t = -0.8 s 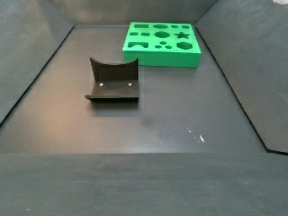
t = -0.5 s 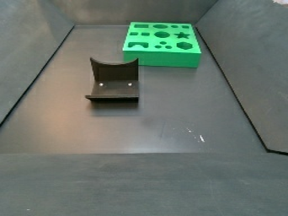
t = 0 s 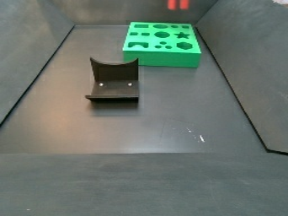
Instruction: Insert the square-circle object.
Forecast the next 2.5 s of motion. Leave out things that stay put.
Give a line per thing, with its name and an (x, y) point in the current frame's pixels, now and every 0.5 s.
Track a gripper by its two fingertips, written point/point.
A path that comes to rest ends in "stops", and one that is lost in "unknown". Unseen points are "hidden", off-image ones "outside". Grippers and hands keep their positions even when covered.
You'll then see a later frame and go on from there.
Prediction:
red two-pronged square-circle peg: (178, 0) (184, 8) (182, 10) (179, 14) (179, 18) (180, 20)
robot gripper: outside (174, 5)/(195, 5) (172, 8)/(193, 8) (169, 12)/(190, 12) (169, 17)/(190, 17) (170, 19)/(191, 20)

